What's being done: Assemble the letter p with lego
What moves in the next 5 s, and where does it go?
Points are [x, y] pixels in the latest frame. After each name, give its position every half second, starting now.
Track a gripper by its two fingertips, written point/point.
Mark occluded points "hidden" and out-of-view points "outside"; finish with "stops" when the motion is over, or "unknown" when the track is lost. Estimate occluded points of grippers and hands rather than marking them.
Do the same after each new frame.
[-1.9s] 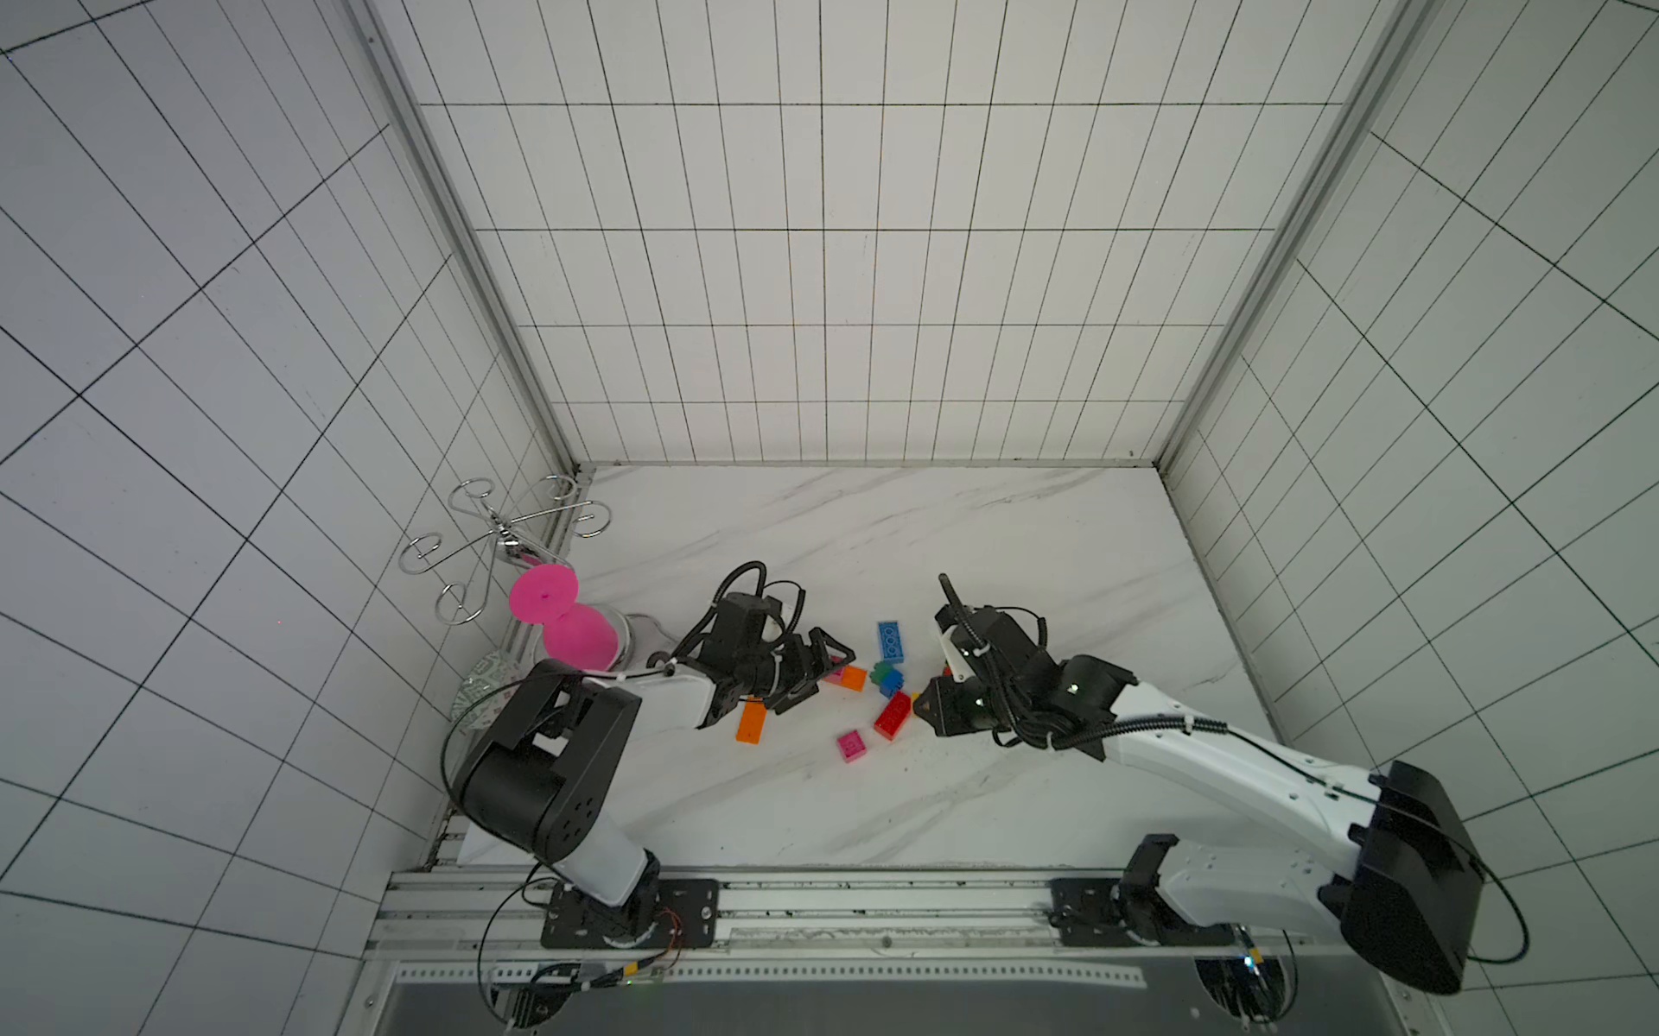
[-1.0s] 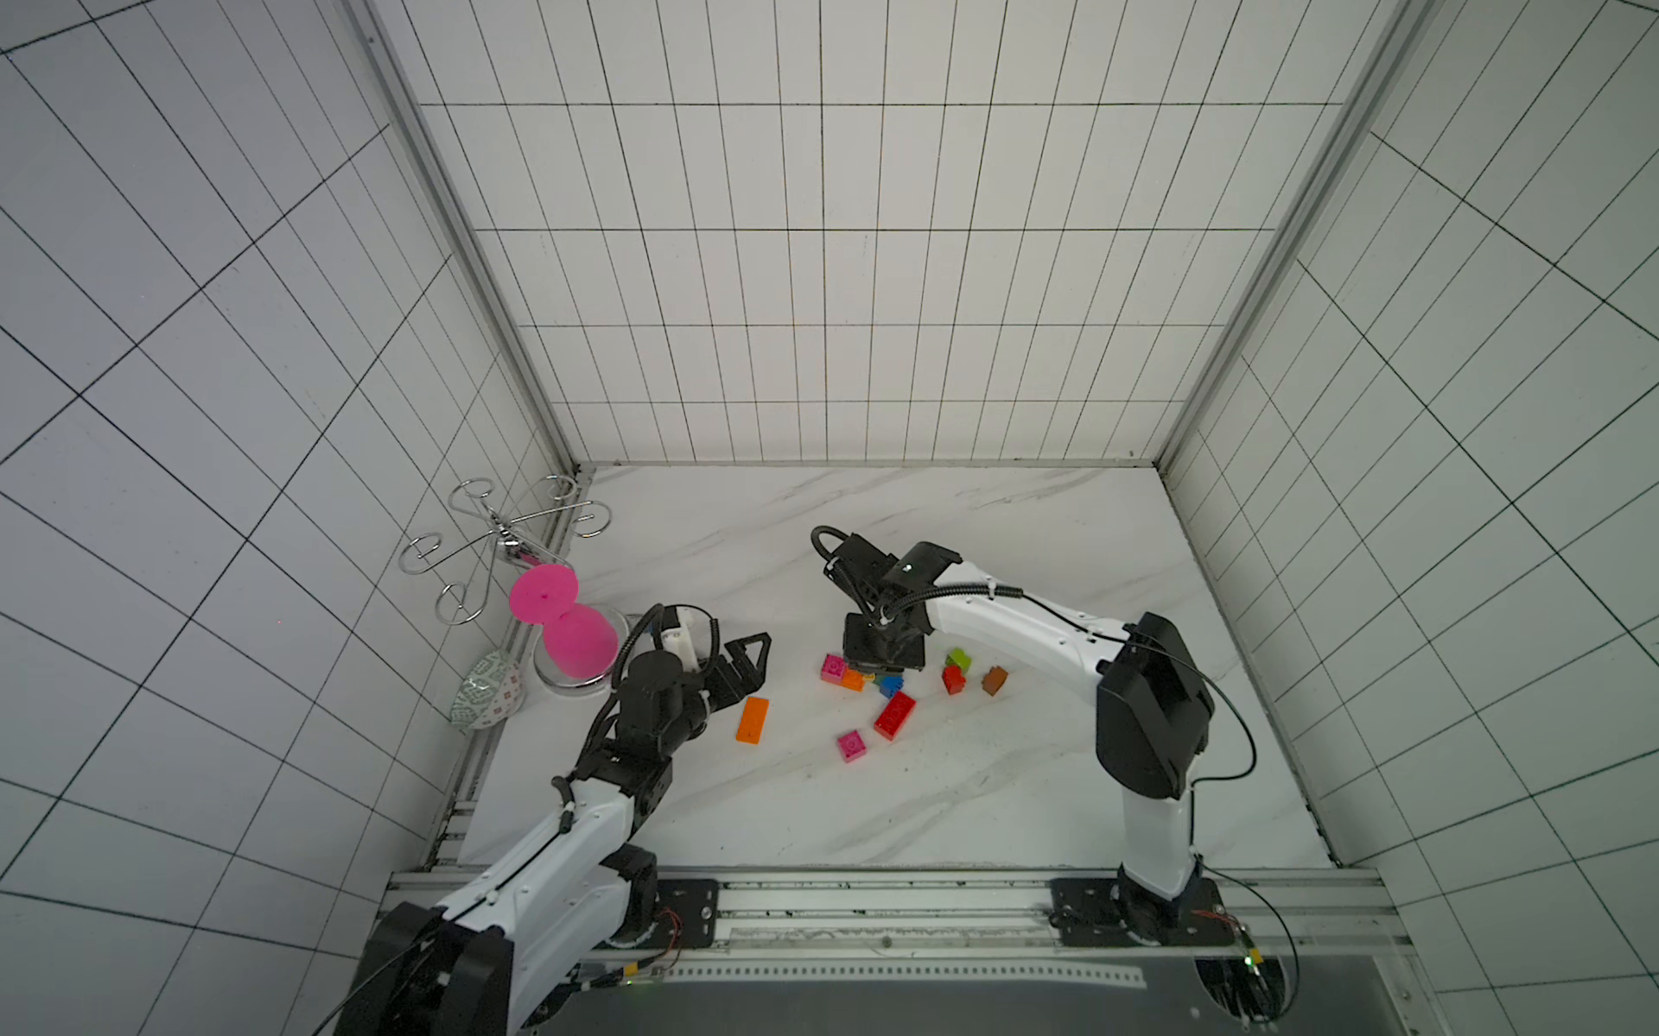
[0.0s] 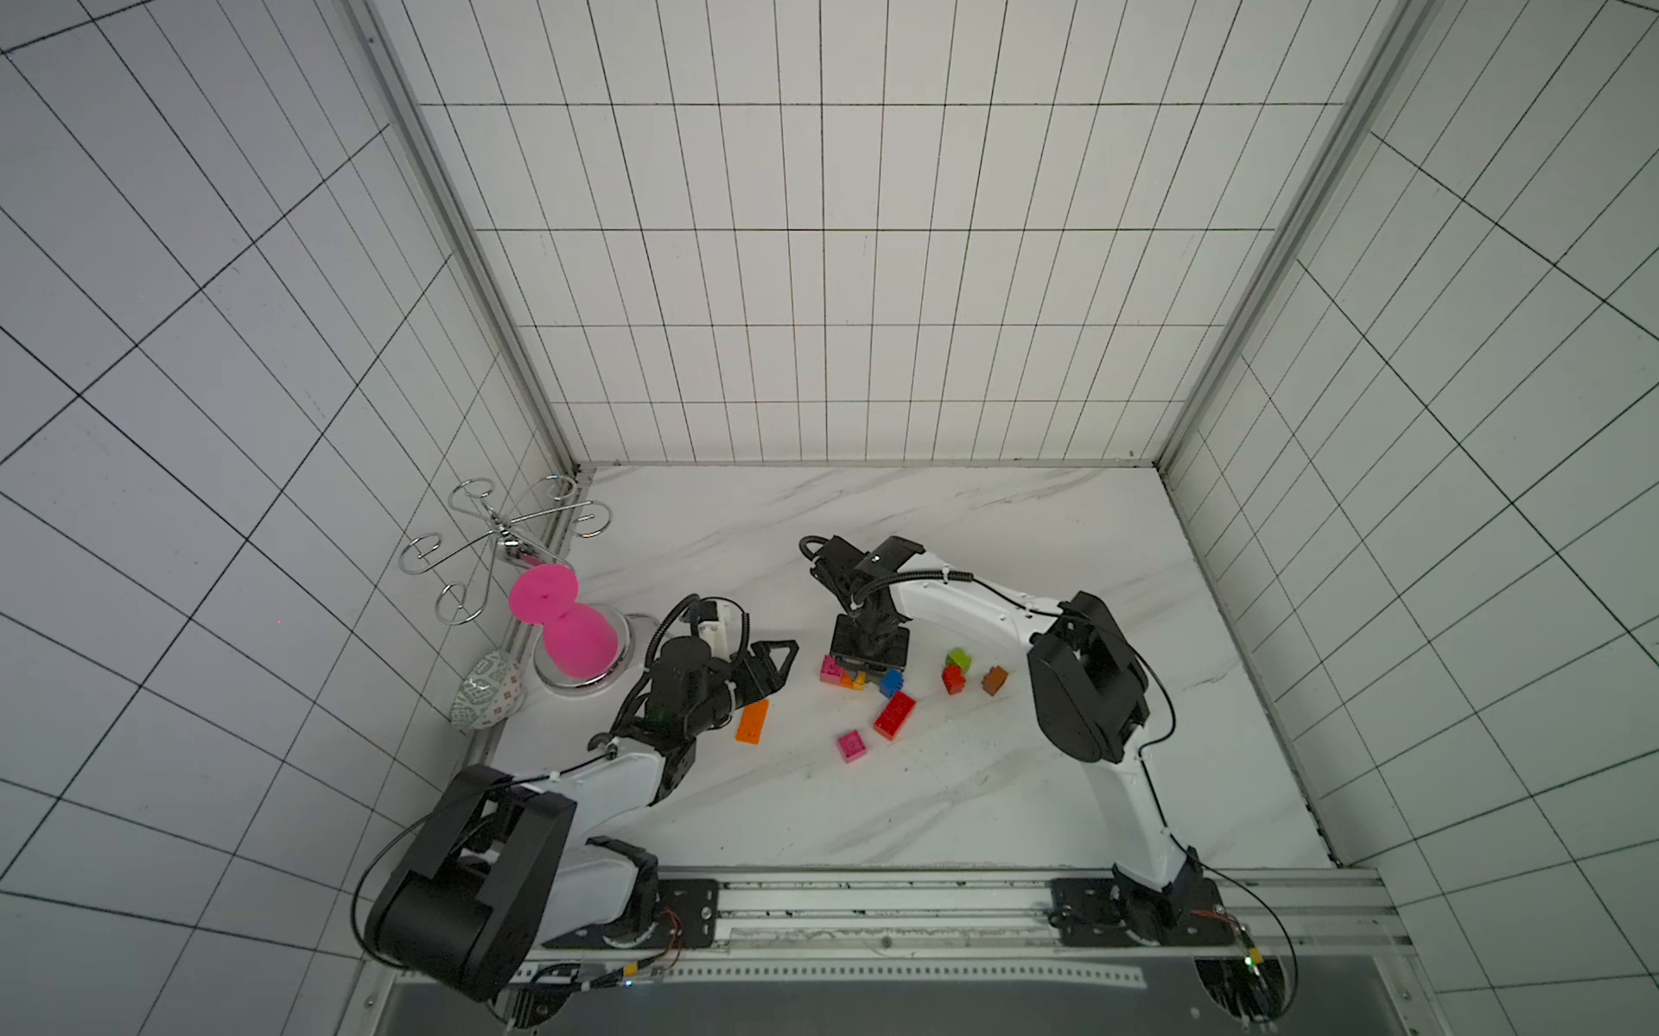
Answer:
long blue brick: hidden hidden hidden hidden [889, 640] [889, 640] [889, 640] [889, 640] [892, 640] [897, 622] [887, 603]
robot's left gripper: [767, 658]/[796, 646] [799, 664]/[821, 656] [807, 668]/[828, 662] [807, 671]/[827, 665] [794, 643]/[817, 639] [748, 625]/[792, 628] [731, 632]/[781, 630] [749, 641]/[799, 631] [751, 641]/[800, 631] [745, 630]/[793, 623] [711, 626]/[758, 623]
robot's right gripper: [857, 675]/[866, 677] [856, 671]/[865, 674] [857, 673]/[866, 675] [858, 672]/[866, 674] [851, 653]/[875, 659] [890, 636]/[951, 635] [898, 639]/[962, 628] [877, 648]/[916, 640] [880, 639]/[897, 635] [886, 621]/[904, 616] [877, 610]/[892, 600]

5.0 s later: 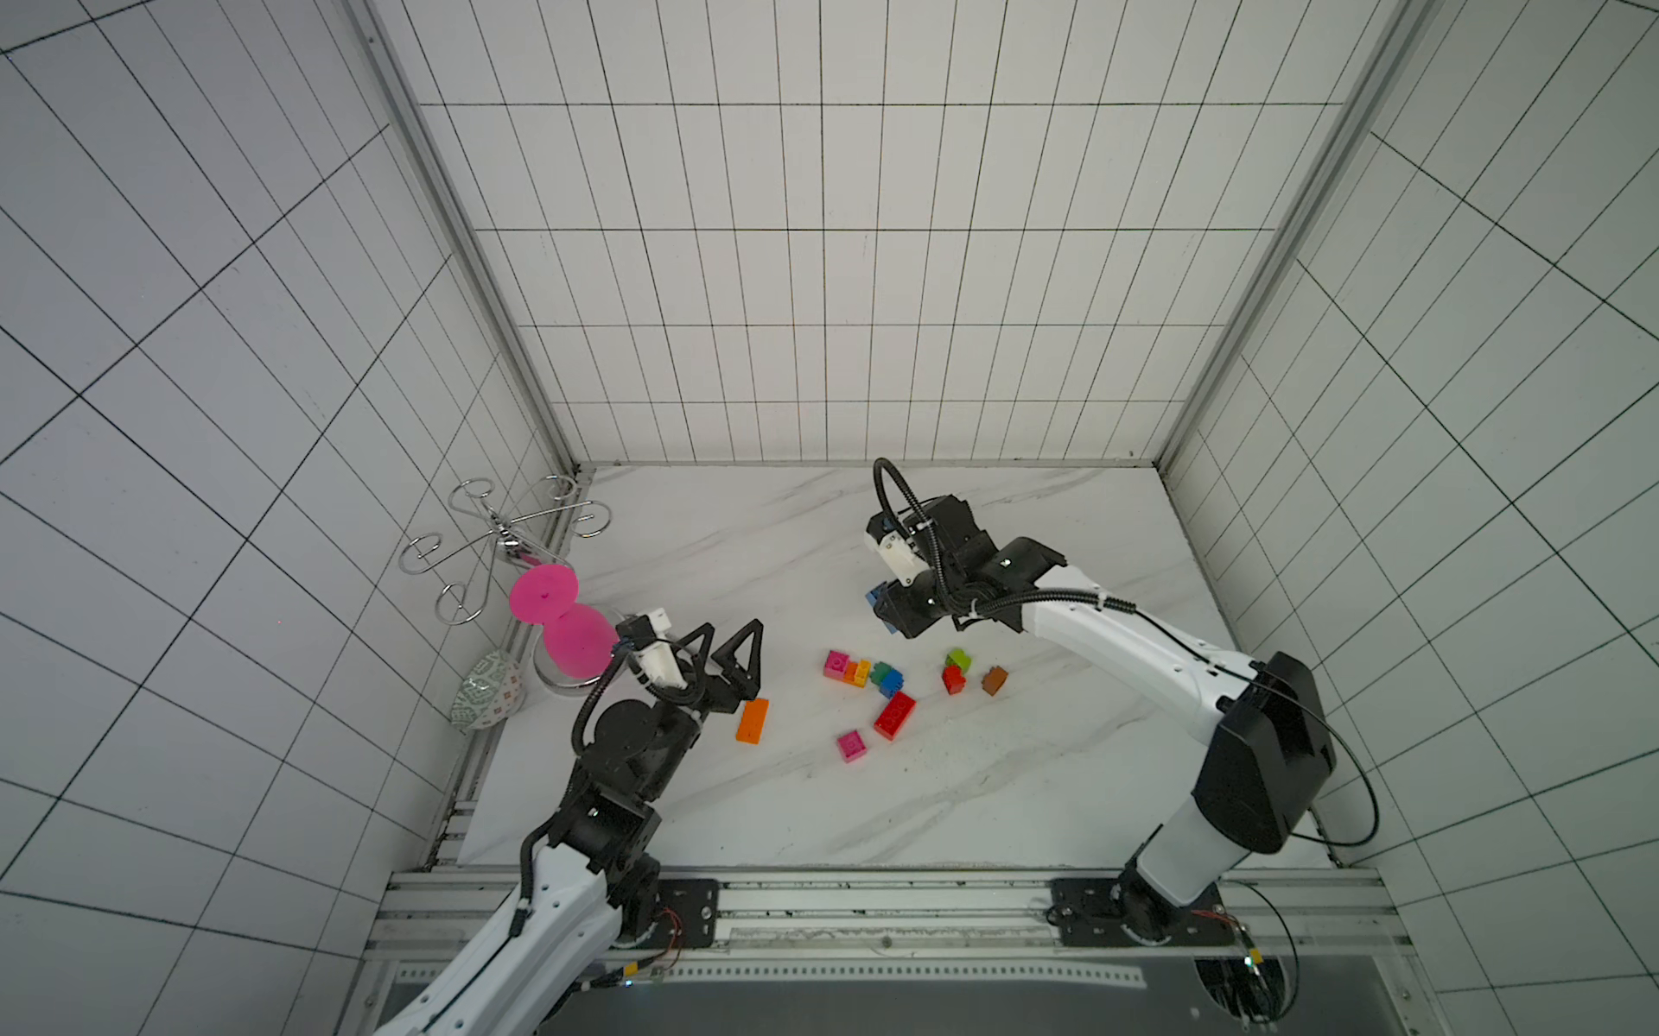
long blue brick: [887, 603] hidden hidden [848, 665] stops
robot's left gripper: [711, 626]/[758, 623] [716, 645]/[763, 630] [709, 642]/[752, 622] [709, 641]/[751, 621] [709, 640]/[751, 620] [708, 639]/[750, 620] [708, 639]/[750, 620] [708, 639]/[750, 620] [712, 640]/[753, 622] [723, 639]/[765, 627] [800, 647]/[850, 664]
robot's right gripper: [877, 610]/[892, 600] [851, 686]/[859, 668] [841, 681]/[846, 662] [841, 674]/[847, 656] [845, 671]/[851, 653] [842, 667]/[847, 650] [841, 669]/[846, 652] [838, 671]/[845, 655] [835, 667]/[842, 651] [832, 673]/[861, 621] [918, 647]/[972, 607]

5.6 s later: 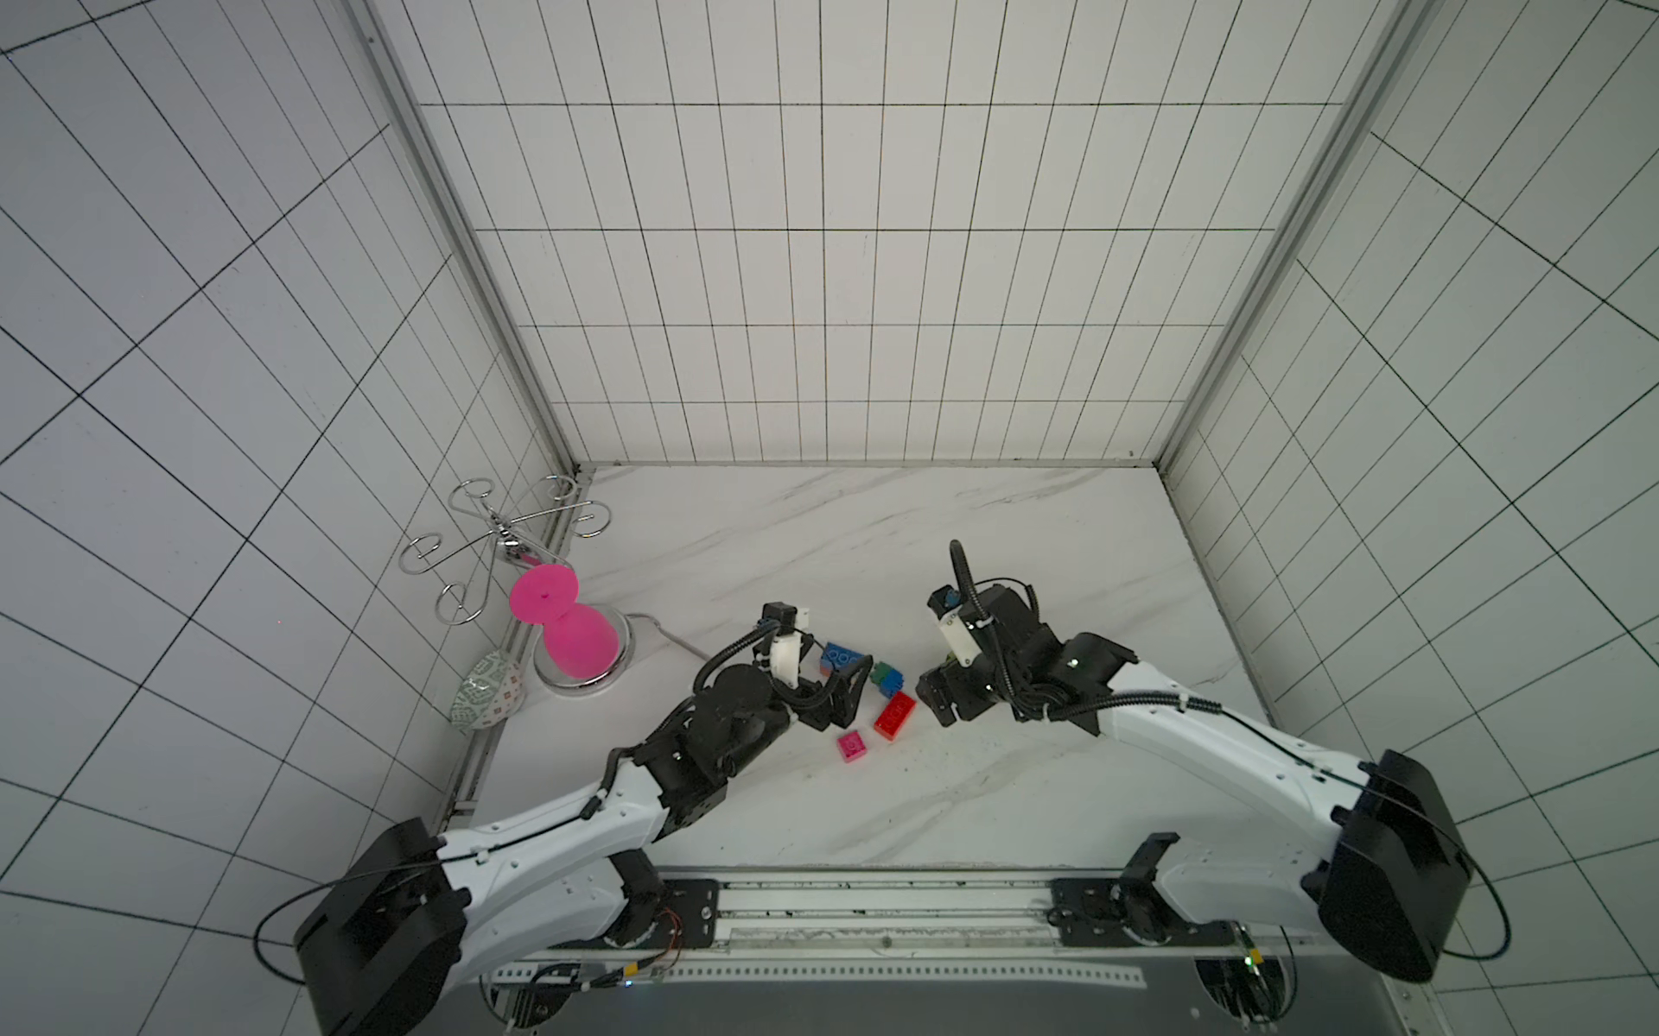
robot's left gripper: [813, 639]/[869, 660] [732, 635]/[780, 624] [733, 636]/[779, 624] [732, 635]/[779, 623] [732, 633]/[778, 622] [742, 632]/[787, 627] [746, 647]/[791, 636] [715, 634]/[758, 623] stops
robot's right gripper: [919, 692]/[968, 662] [855, 749]/[892, 719] [832, 749]/[862, 726] [842, 752]/[863, 735] [845, 727]/[862, 714] [867, 658]/[885, 647] [837, 634]/[851, 620] [834, 660]/[843, 644] stops

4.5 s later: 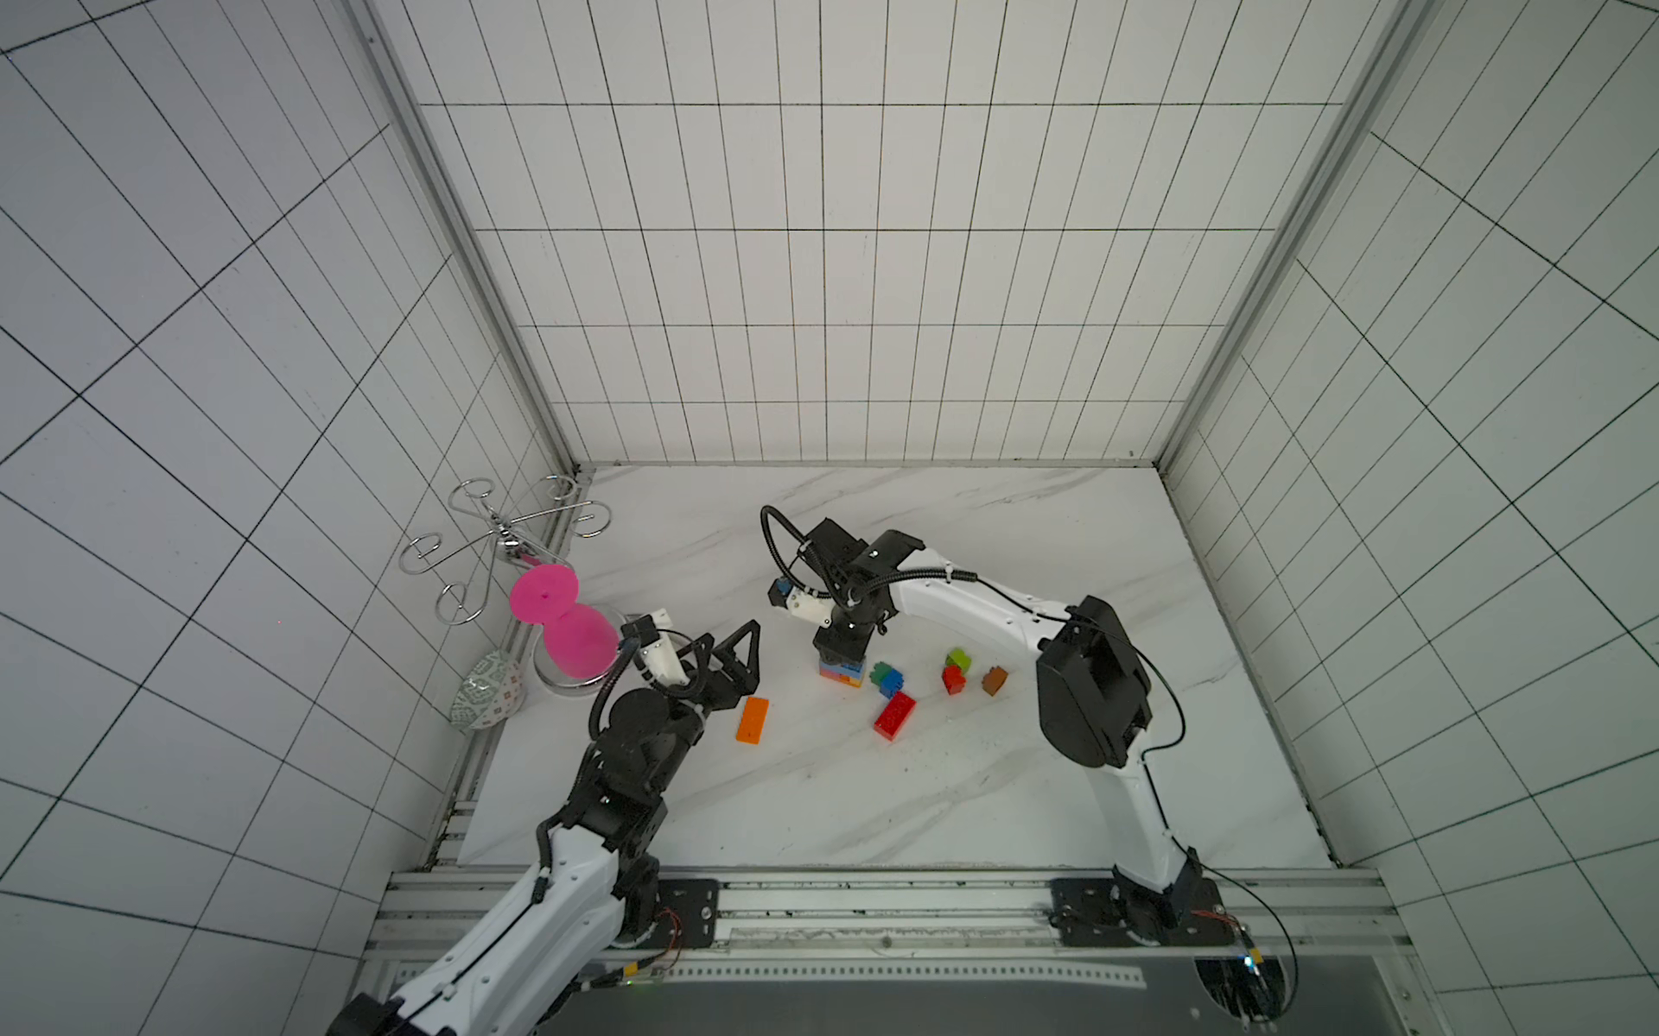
robot's left gripper: [711, 636]/[755, 624] [711, 636]/[755, 624] [711, 637]/[756, 625] [715, 638]/[759, 628] [724, 644]/[769, 635] [732, 642]/[776, 633] [732, 641]/[777, 632] [734, 640]/[778, 632] [760, 640]/[806, 643] [813, 642]/[866, 663] [789, 637]/[842, 645]
robot's right gripper: [828, 659]/[836, 642] [826, 660]/[834, 642] [826, 660]/[833, 642] [825, 661]/[833, 644] [826, 662]/[835, 645] [827, 660]/[837, 644] [828, 664]/[838, 648] [829, 668]/[846, 642] [856, 654]/[901, 608] [940, 661]/[1000, 639] [972, 666]/[1015, 661]

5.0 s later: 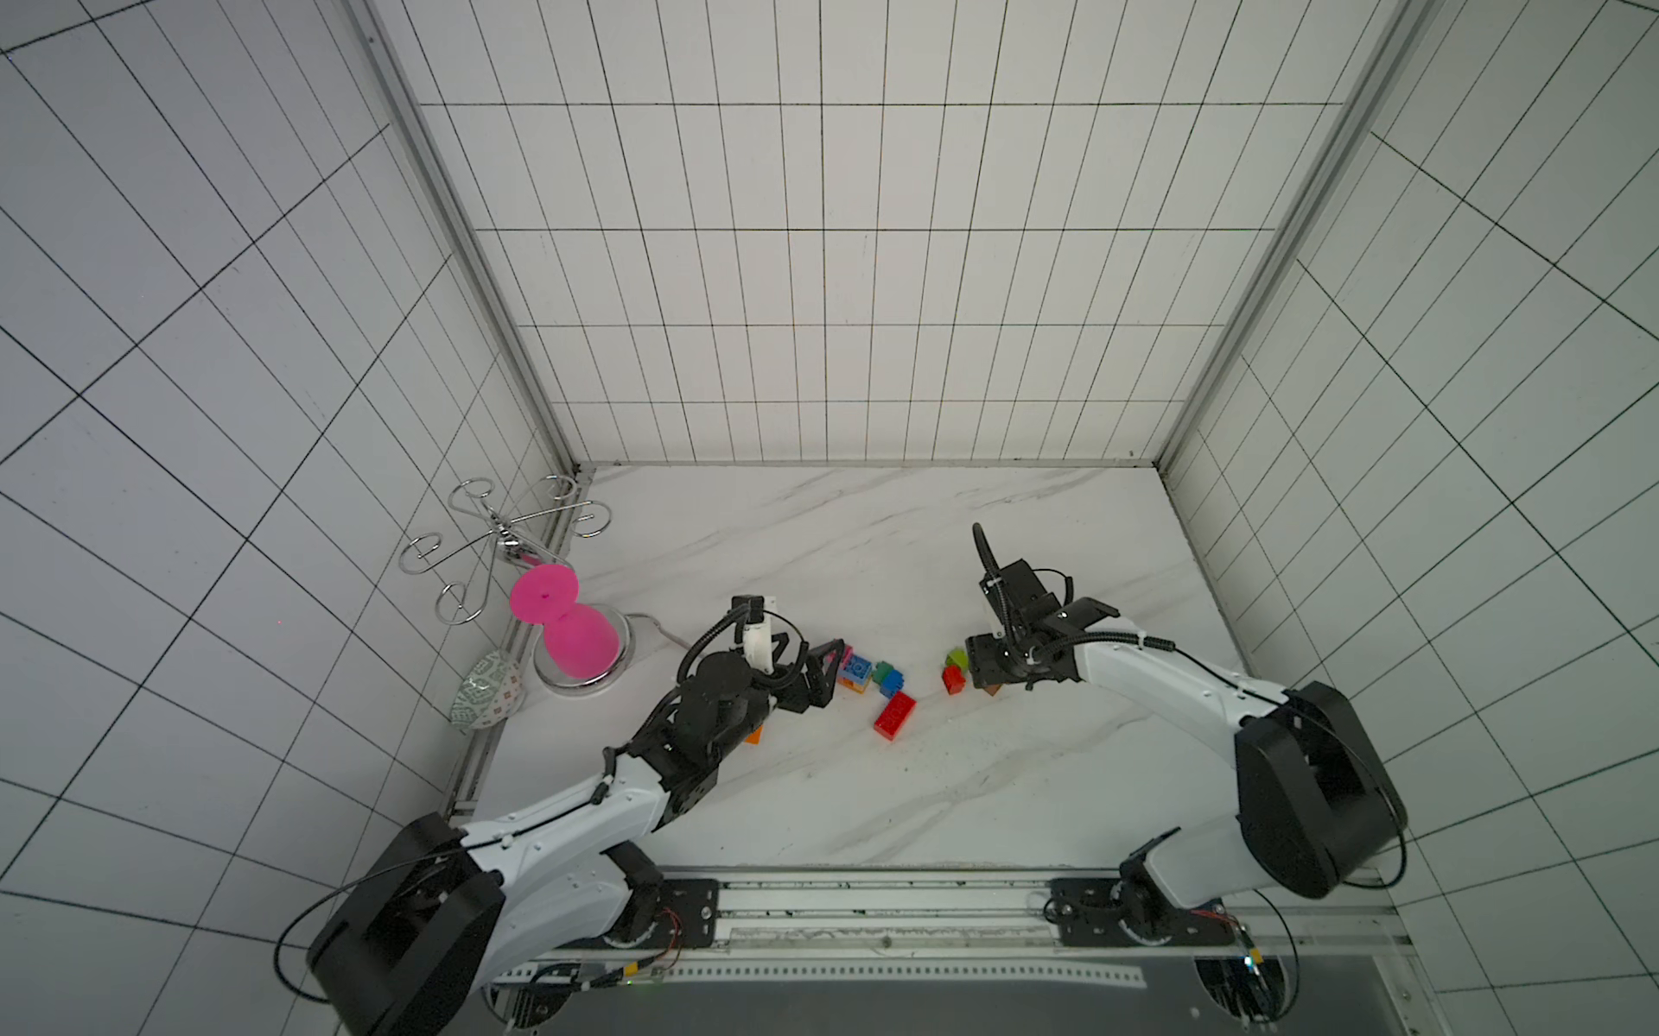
small brown brick: [993, 679] hidden hidden hidden hidden hidden [1003, 774] [980, 759] stops
robot's right gripper: [972, 666]/[1015, 661] [971, 675]/[1017, 670] [969, 684]/[996, 682] [964, 692]/[992, 688] [970, 702]/[989, 698] [984, 740]/[1004, 737] [987, 788]/[1008, 784] [961, 770]/[1002, 758] [954, 756]/[998, 737] [961, 760]/[993, 746] [960, 767]/[987, 755]

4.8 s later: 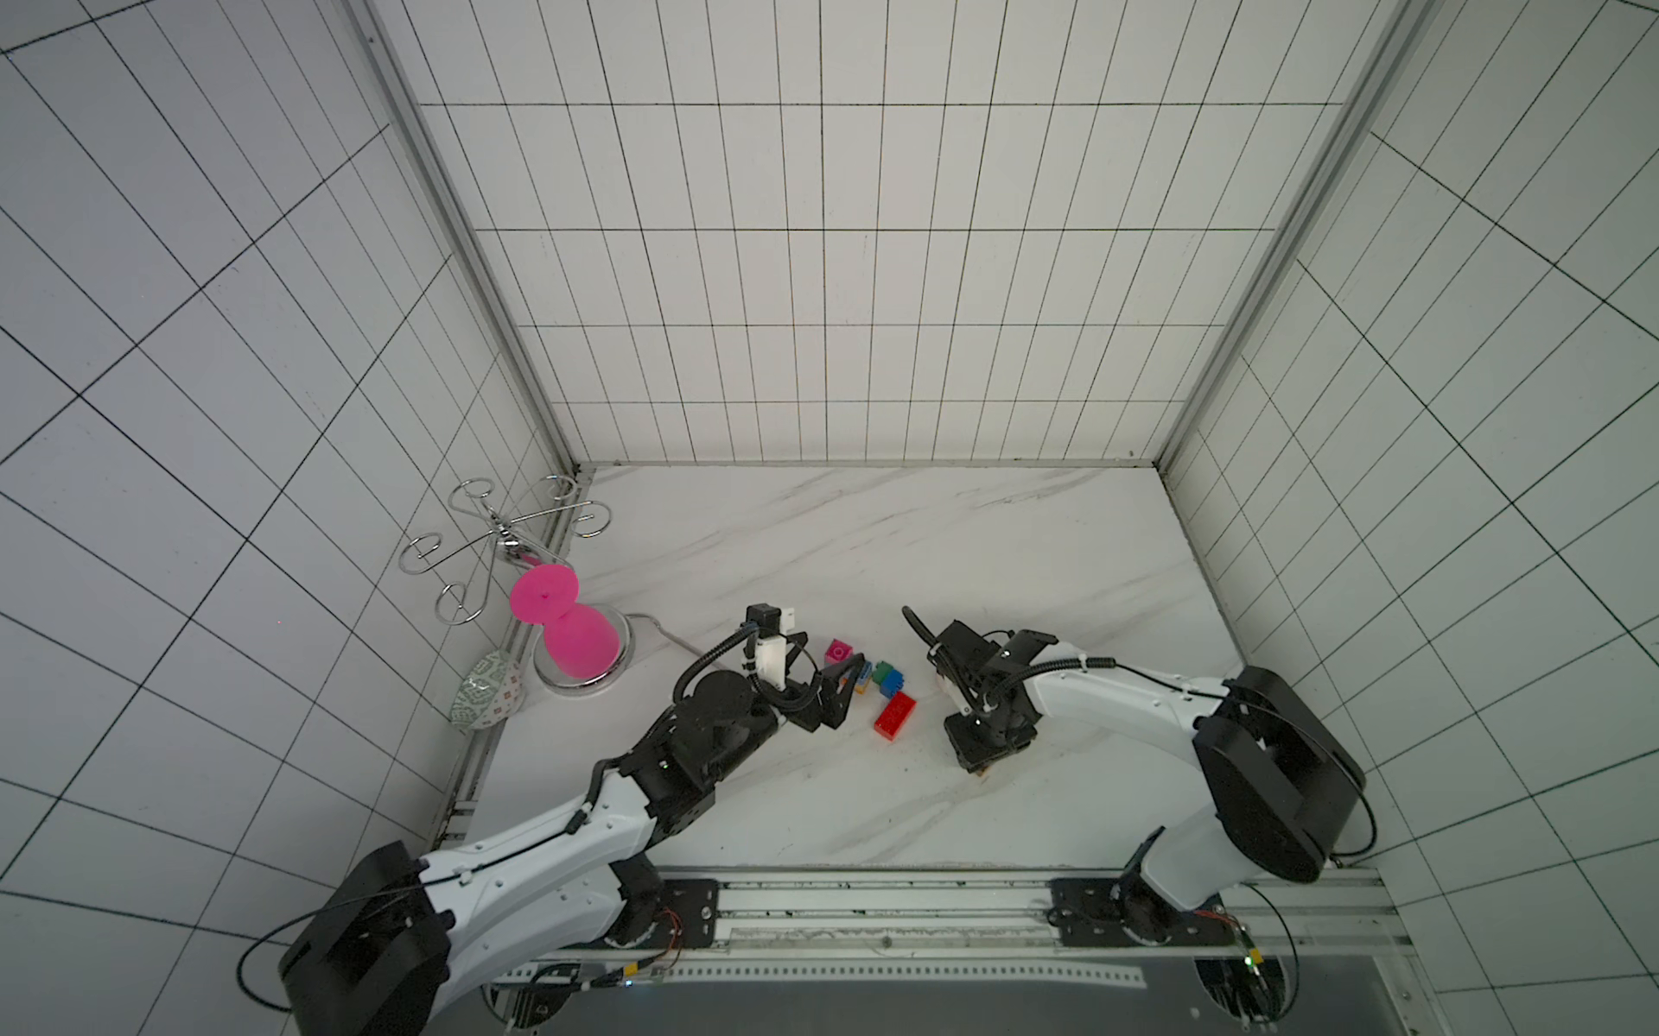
robot's left gripper: [807, 636]/[861, 657] [766, 631]/[818, 635] [736, 635]/[782, 625] [715, 631]/[761, 620] stops
robot's right gripper: [961, 764]/[989, 752] [964, 762]/[983, 753] [879, 661]/[895, 650] [830, 652]/[844, 639] [831, 659]/[844, 645] [834, 660]/[846, 646] [840, 656]/[853, 642] [846, 663]/[859, 649] [844, 668]/[858, 653] [841, 669]/[871, 640] [861, 701]/[907, 662]

